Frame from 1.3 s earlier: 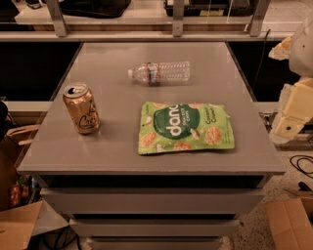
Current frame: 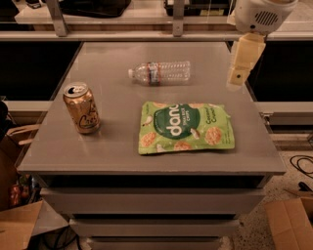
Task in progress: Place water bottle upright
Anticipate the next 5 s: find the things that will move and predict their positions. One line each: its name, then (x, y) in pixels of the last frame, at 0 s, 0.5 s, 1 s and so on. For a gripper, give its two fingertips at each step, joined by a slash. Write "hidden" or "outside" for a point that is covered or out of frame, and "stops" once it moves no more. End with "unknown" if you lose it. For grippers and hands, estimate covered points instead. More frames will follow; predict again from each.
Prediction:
clear plastic water bottle: (160, 73) (160, 73) (160, 73) (160, 73) (160, 73) (160, 73) (160, 73) (160, 73) (159, 74) (158, 68) (156, 57)
robot gripper: (233, 88)/(229, 23) (224, 85)/(220, 23) (202, 77)/(195, 20) (184, 71)/(180, 20) (168, 70)/(167, 24) (158, 75)/(158, 33) (155, 86)/(156, 48) (154, 93)/(156, 55) (153, 90)/(155, 70) (150, 79)/(152, 62) (147, 67)/(149, 48)

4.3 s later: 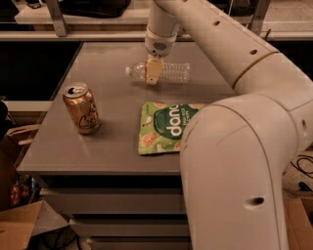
clear plastic water bottle: (158, 72) (157, 61) (153, 51) (143, 50) (137, 52) (132, 56) stops
robot gripper: (151, 83)/(153, 66) (148, 71)/(150, 52) (143, 61)/(146, 41) (133, 58)/(136, 39) (127, 58)/(131, 40) (123, 60)/(127, 42) (122, 61)/(126, 44) (123, 60)/(127, 44) (123, 58)/(127, 42) (122, 57)/(126, 42) (126, 65)/(130, 39)

